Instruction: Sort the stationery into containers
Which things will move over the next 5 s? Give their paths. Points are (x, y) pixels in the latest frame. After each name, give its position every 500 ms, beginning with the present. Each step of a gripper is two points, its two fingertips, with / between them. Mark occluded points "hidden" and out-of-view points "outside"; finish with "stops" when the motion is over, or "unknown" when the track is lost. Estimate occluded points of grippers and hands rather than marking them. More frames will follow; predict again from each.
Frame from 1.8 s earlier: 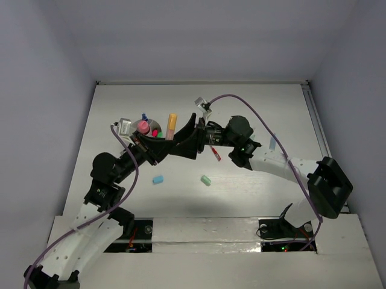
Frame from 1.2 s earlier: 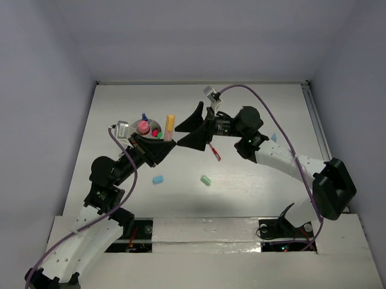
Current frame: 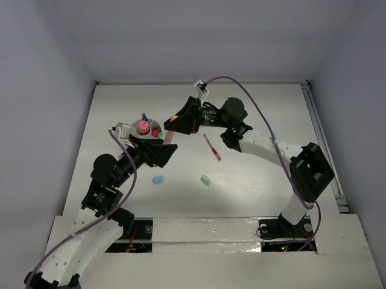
orange highlighter: (170, 131) (163, 123) (151, 126) (149, 129) (149, 134) (145, 141) (143, 143) stops
left gripper: (163, 140)/(177, 146) (124, 140)/(145, 141) (121, 143)/(144, 142) (120, 143)/(144, 142) (120, 143)/(144, 142) (120, 143)/(144, 142) (126, 142)/(147, 142) (148, 141)/(154, 143) (163, 146)/(167, 148) stops
right gripper: (165, 128)/(164, 123) (159, 118)/(160, 114) (146, 120)/(148, 116) (143, 125)/(146, 121) (143, 130)/(146, 126) (147, 133)/(149, 130) (169, 135)/(171, 132) (201, 151)/(204, 148) (239, 142)/(245, 141) (242, 141)/(253, 143) (243, 143)/(254, 146)

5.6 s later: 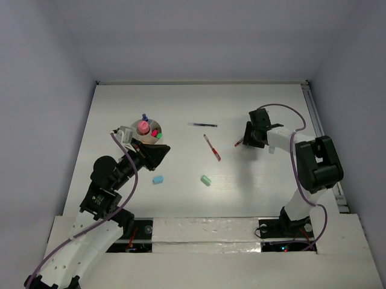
green highlighter body: (249, 143) (252, 143) (243, 132) (220, 135) (198, 139) (194, 141) (191, 142) (184, 141) (182, 147) (179, 149) (178, 150)
left gripper: (167, 145)/(171, 148) (168, 145)/(172, 148) (176, 147)/(180, 150) (180, 143)/(192, 152) (182, 139)/(202, 154) (182, 138)/(200, 152) (186, 145)/(197, 152) (188, 148)/(192, 150) (186, 154)/(190, 157) (183, 157)/(186, 159) (182, 158)/(186, 160)
right gripper: (243, 144)/(255, 146) (248, 144)/(254, 146) (239, 133)/(242, 129) (216, 136)/(218, 132) (195, 141)/(197, 137) (190, 144)/(192, 140) (188, 144)/(191, 141) (201, 153)/(207, 147) (208, 168)/(215, 162) (202, 177)/(212, 175) (202, 181)/(212, 177)

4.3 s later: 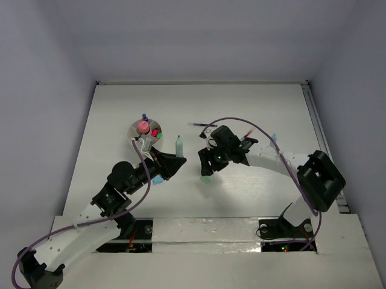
green highlighter body: (179, 149) (178, 150) (178, 150) (182, 153) (185, 152) (187, 149) (187, 144) (185, 142) (184, 141) (184, 142) (182, 145)
green highlighter cap: (206, 180) (206, 180) (208, 178) hidden (189, 122) (188, 124) (187, 126) (185, 128) (184, 129) (183, 131) (182, 134)
left gripper: (183, 157)/(186, 159) (182, 158)/(186, 159) (182, 158)/(186, 160) (186, 161)/(190, 163) (189, 160)/(192, 162) (190, 156)/(193, 158) (190, 151)/(194, 152) (188, 149)/(192, 151) (187, 149)/(191, 151) (187, 150)/(190, 152) (185, 152)/(189, 154)
right gripper: (202, 175)/(212, 174) (202, 181)/(212, 177) (204, 179)/(210, 176) (205, 158)/(205, 152) (192, 130)/(194, 126) (185, 120)/(188, 117) (183, 123)/(186, 120) (181, 125)/(184, 122) (180, 127)/(183, 124) (179, 129)/(182, 126) (178, 132)/(181, 129)

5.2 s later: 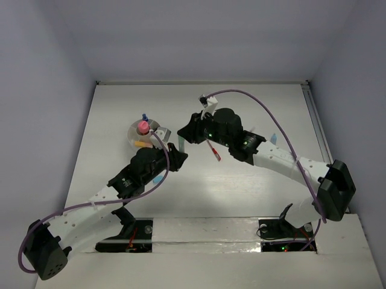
green highlighter body: (182, 146) (180, 154) (180, 159) (176, 154) (165, 142) (150, 134) (148, 136) (149, 138) stops
green highlighter cap: (181, 135) (181, 144) hidden hidden (163, 131) (148, 124) (146, 127) (148, 130) stops
blue highlighter body: (273, 143) (273, 143) (273, 143) (273, 143) (273, 143) (273, 143) (273, 143) (273, 143) (273, 142) (273, 140) (267, 136)
left gripper: (185, 153)/(188, 155) (181, 161)/(185, 163) (176, 151)/(184, 159) (149, 140)/(165, 148) (119, 141)/(139, 141) (106, 146)/(127, 143) (106, 145)/(128, 142) (107, 145)/(130, 142) (111, 144)/(133, 144) (115, 144)/(138, 146) (132, 144)/(148, 147)
right gripper: (177, 133)/(180, 130) (178, 142)/(181, 139) (177, 145)/(180, 142) (172, 140)/(175, 137) (160, 129)/(164, 126) (145, 123)/(149, 120) (143, 127)/(147, 124) (162, 129)/(161, 120) (202, 131)/(200, 122) (247, 136)/(252, 136) (262, 136)/(269, 138)

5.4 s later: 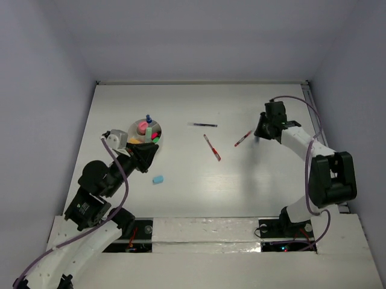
blue highlighter body: (258, 133) (188, 135) (169, 126) (164, 129) (159, 135) (159, 135) (155, 134) (147, 132) (141, 131) stops
left gripper: (154, 143)/(159, 145) (161, 142)/(172, 146) (154, 133)/(168, 142) (152, 132)/(168, 141) (151, 132)/(167, 141) (156, 137)/(165, 141) (157, 138)/(161, 139) (150, 136)/(154, 137) (145, 135)/(149, 136) stops
right gripper: (255, 134)/(258, 133) (184, 135)/(187, 131) (166, 125)/(169, 122) (160, 128)/(163, 125) (155, 135)/(158, 132) (160, 134)/(164, 130) (177, 144)/(184, 141) (164, 180)/(174, 179) (148, 194)/(159, 192) (146, 183)/(156, 186) (168, 167)/(175, 172)

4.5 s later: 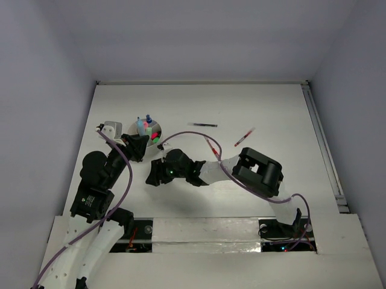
right gripper: (146, 182)/(156, 185) (170, 166)/(177, 171) (176, 166)/(184, 169) (179, 169)/(190, 168) (179, 168)/(191, 167) (180, 162)/(192, 162) (180, 164)/(193, 162) (179, 166)/(191, 164) (177, 160)/(188, 158) stops

